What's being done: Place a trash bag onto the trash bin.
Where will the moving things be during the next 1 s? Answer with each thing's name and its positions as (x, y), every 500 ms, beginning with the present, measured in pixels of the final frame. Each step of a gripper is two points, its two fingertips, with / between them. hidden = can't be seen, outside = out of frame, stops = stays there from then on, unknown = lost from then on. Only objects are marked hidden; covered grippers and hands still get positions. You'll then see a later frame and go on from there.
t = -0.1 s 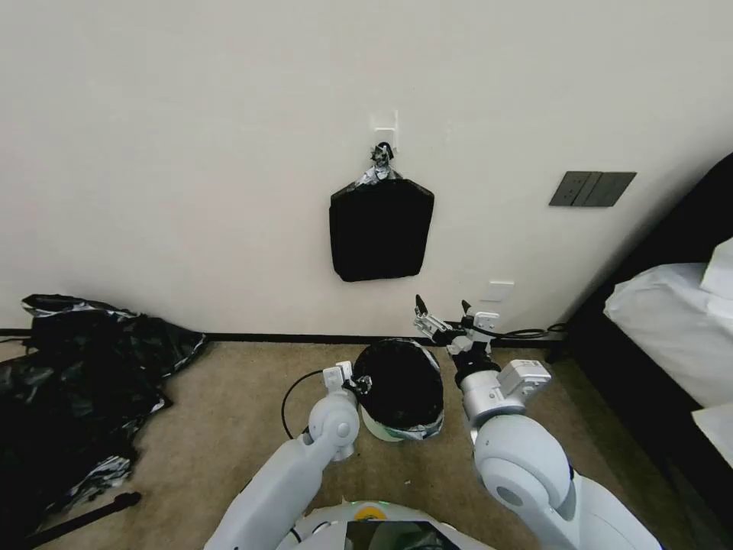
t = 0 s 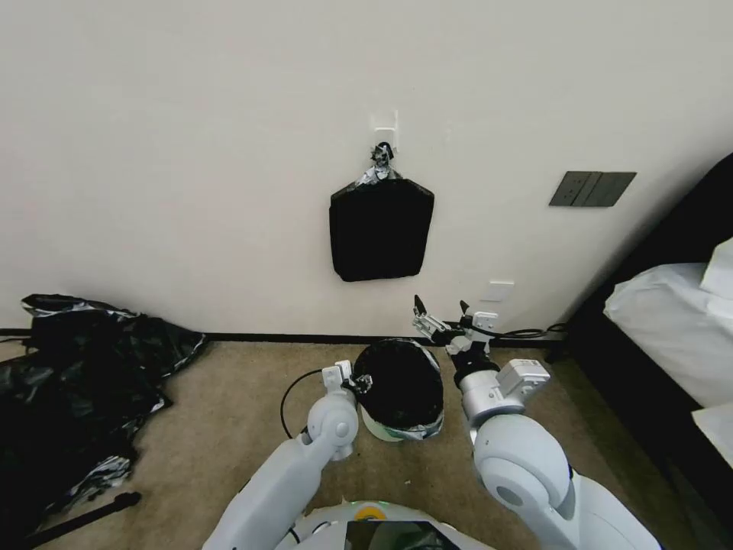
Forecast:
robot's left gripper: (346, 380)/(367, 375) (315, 354)/(349, 351) (227, 344)/(269, 350)
robot's right gripper: (461, 302)/(418, 296) (464, 299)/(422, 294) (503, 335)/(461, 338)

